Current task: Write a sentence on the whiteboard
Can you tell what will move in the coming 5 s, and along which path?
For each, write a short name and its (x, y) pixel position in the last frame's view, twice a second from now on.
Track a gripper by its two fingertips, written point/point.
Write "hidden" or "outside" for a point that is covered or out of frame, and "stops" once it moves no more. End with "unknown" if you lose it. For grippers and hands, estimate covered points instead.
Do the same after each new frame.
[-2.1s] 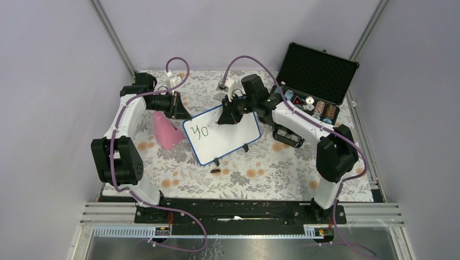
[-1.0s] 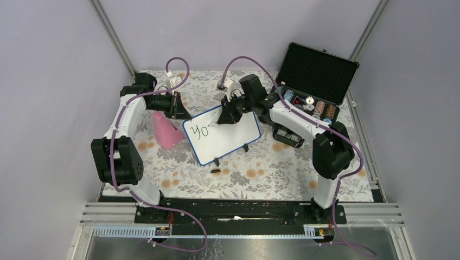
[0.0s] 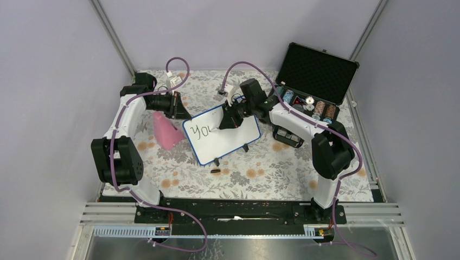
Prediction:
white marker pen: (219, 128) (221, 125) (221, 121) (221, 120) (223, 124) (224, 126) (227, 122) stops
robot's right gripper: (220, 127)/(221, 126) (223, 126)/(223, 126) (222, 117)/(222, 117) (222, 119)/(222, 118) (224, 125)/(224, 124) (225, 126)/(225, 125) (227, 120)/(227, 119) (231, 117)/(231, 116) stops

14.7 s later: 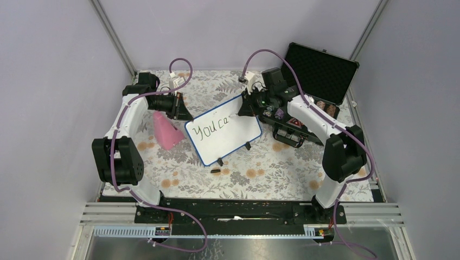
white marker pen: (238, 115) (238, 117) (238, 119) (239, 117) (238, 115) (238, 115) (238, 114) (239, 113) (241, 117) (242, 121) (241, 125)
robot's right gripper: (239, 114)/(240, 113) (239, 115)/(239, 114) (240, 120)/(240, 119) (240, 117)/(240, 117) (239, 114)/(239, 114) (239, 114)/(239, 113) (239, 113)/(240, 112) (241, 112)/(241, 111) (242, 116)/(242, 115) (243, 119)/(243, 118) (240, 124)/(240, 123)

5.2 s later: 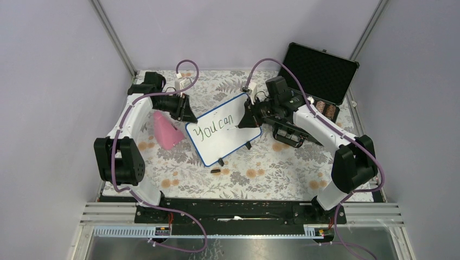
white marker pen: (241, 126) (247, 120) (248, 117) (247, 115) (247, 116) (246, 117) (245, 121) (244, 123) (237, 128) (228, 137) (222, 140)
robot's right gripper: (239, 126)/(239, 125) (249, 117)/(249, 116) (248, 117)/(249, 116) (247, 114)/(248, 114) (247, 115)/(248, 114) (247, 117)/(248, 116) (244, 119)/(244, 118) (242, 123)/(243, 122) (235, 126)/(235, 126) (226, 137)/(226, 136) (222, 139)/(222, 138)

